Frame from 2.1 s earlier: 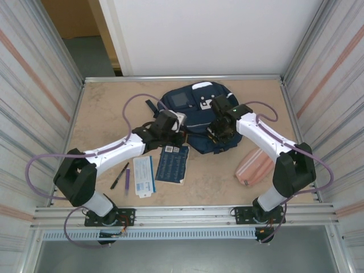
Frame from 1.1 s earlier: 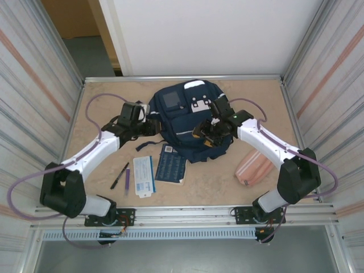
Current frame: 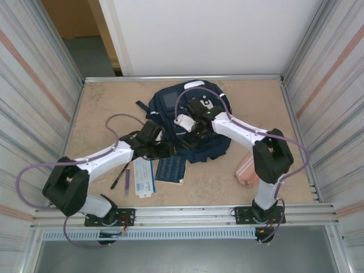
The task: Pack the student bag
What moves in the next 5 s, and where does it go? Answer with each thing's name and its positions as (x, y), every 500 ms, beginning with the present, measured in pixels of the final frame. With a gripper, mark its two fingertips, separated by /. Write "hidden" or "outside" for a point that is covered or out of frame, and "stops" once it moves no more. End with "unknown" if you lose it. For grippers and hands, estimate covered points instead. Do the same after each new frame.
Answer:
navy blue backpack: (191, 121) (191, 121) (191, 121) (197, 117) (200, 116) stops
robot's left gripper: (164, 154)/(173, 152) (157, 161)/(165, 158) (177, 142)/(184, 138) (166, 121)/(172, 118) (151, 141)/(159, 137) (148, 159)/(158, 155) (156, 161)/(167, 158) (158, 161)/(169, 159) (157, 165)/(167, 162) (158, 180)/(168, 177) (151, 180)/(162, 176)
robot's right gripper: (186, 143)/(193, 133) (189, 134)/(189, 133) (189, 112)/(189, 112) (194, 103)/(195, 103) (194, 107)/(194, 106) (194, 129)/(203, 123) (187, 157)/(197, 158) (184, 166)/(187, 166) stops

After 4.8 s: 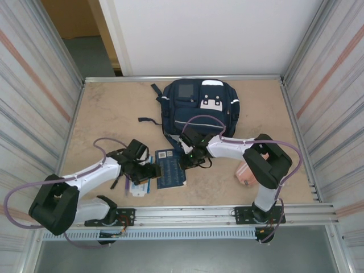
dark blue book: (171, 168) (170, 171) (170, 171) (167, 173) (161, 173) (152, 176) (152, 164) (150, 164) (149, 163) (150, 159) (155, 156)
robot's left gripper: (148, 180)/(159, 176) (157, 180)/(166, 177) (158, 181)/(166, 178) (155, 184)/(161, 181) (156, 172)/(161, 169) (149, 172)/(151, 171) (148, 155)/(149, 153) (146, 161)/(147, 160) (145, 161)/(146, 160) (148, 157)/(149, 155) (143, 160)/(147, 149)
robot's right gripper: (182, 167)/(185, 167) (181, 169)/(183, 168) (179, 169)/(182, 168) (177, 170)/(179, 169) (167, 178)/(169, 177) (167, 177)/(172, 177) (167, 174)/(177, 155) (165, 183)/(171, 158) (159, 185)/(166, 162) (160, 168)/(163, 162) (165, 163)/(166, 161)

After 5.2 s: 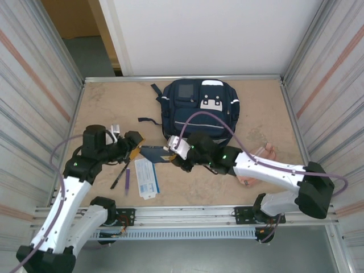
dark blue book: (157, 154) (177, 158) (186, 164) (182, 146) (180, 128) (183, 122) (186, 115) (183, 114) (203, 115) (224, 116) (235, 119)
robot's left gripper: (138, 148)/(144, 138) (154, 142)/(161, 159) (175, 153)/(175, 171) (180, 161)/(180, 163) (171, 128)/(172, 128) (180, 126)/(180, 125) (183, 121)/(183, 120) (179, 120)/(179, 119) (180, 121)/(180, 121) (172, 126)/(182, 129) (172, 122)/(181, 134)
robot's right gripper: (170, 158)/(171, 156) (197, 152)/(198, 151) (200, 170)/(201, 168) (200, 159)/(209, 142) (209, 133)/(223, 126) (194, 122)/(199, 130) (185, 118)/(187, 127) (194, 115)/(194, 116) (193, 116)/(193, 116) (224, 116)/(224, 117) (245, 123)/(245, 124)

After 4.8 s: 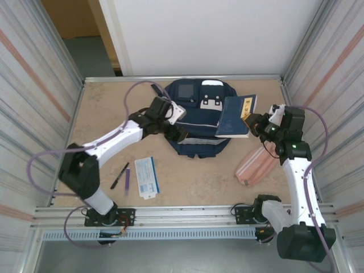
navy blue backpack: (200, 117) (200, 117) (201, 116) (198, 119) (194, 124) (192, 126) (188, 125) stops
dark blue book: (236, 116) (234, 123) (232, 128) (219, 131) (203, 134) (191, 131) (187, 126) (189, 125) (188, 125) (186, 122) hidden
robot's left gripper: (172, 124)/(184, 133) (172, 120)/(178, 134) (181, 126)/(182, 132) (180, 114)/(180, 114) (178, 103)/(179, 104) (184, 109)/(184, 110) (183, 112)/(183, 112) stops
robot's right gripper: (244, 118)/(244, 119) (243, 126)/(244, 126) (241, 129)/(241, 129) (227, 150)/(227, 151) (208, 150)/(209, 150) (199, 130)/(200, 131) (194, 122)/(196, 124) (195, 125)/(205, 127) (199, 142)/(204, 141) (200, 140)/(200, 140) (197, 129)/(197, 129)

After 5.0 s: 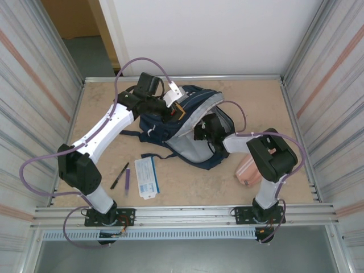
navy blue backpack: (187, 126) (183, 124) (182, 124) (181, 123) (184, 121) (185, 119) (182, 116) (181, 117) (181, 118) (181, 119) (176, 119)
robot's left gripper: (184, 113)/(184, 113) (184, 114)/(184, 114) (187, 122)/(189, 127) (156, 132)/(167, 132) (151, 139)/(159, 135) (159, 139)/(159, 139) (165, 141)/(166, 141) (165, 138)/(165, 138) (166, 139)/(166, 139) (161, 139)/(161, 139) (152, 136)/(152, 136)
robot's right gripper: (196, 128)/(196, 128) (196, 124)/(196, 124) (218, 125)/(222, 125) (198, 137)/(205, 134) (185, 154)/(193, 149) (184, 156)/(192, 153) (189, 138)/(200, 134) (174, 159)/(185, 155) (169, 146)/(176, 144) (172, 148)/(173, 148) (195, 147)/(195, 147)

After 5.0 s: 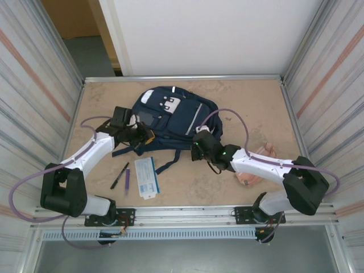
navy blue backpack: (176, 119) (173, 117) (172, 117) (170, 118) (170, 118) (171, 117) (172, 117) (170, 117) (168, 118) (169, 118) (171, 117)
robot's left gripper: (152, 136)/(152, 136) (145, 125)/(146, 125) (134, 140)/(141, 133) (143, 145)/(149, 138) (144, 136)/(144, 136) (138, 127)/(139, 127) (127, 122)/(133, 116) (140, 144)/(148, 137) (145, 142)/(145, 142) (139, 136)/(139, 136) (143, 135)/(143, 135)
robot's right gripper: (195, 147)/(195, 147) (195, 149)/(195, 149) (166, 151)/(166, 151) (154, 153)/(154, 153) (164, 155)/(164, 155) (191, 147)/(191, 147) (180, 147)/(180, 147) (164, 153)/(164, 153) (164, 156)/(164, 156) (197, 144)/(197, 144) (203, 135)/(204, 135)

